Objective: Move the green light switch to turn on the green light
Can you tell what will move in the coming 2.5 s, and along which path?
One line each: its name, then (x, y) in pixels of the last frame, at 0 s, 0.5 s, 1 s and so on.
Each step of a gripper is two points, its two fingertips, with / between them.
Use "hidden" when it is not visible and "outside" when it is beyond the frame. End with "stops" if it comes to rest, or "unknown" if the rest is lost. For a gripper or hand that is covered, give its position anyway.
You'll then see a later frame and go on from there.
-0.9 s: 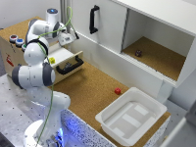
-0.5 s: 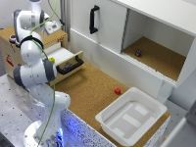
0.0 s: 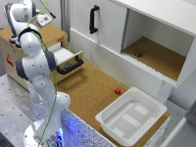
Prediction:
gripper: (35, 30)/(27, 35) (33, 31)/(27, 34) (31, 35)/(29, 36) (28, 38)/(28, 38) (27, 40)/(27, 40) (27, 35)/(27, 35)

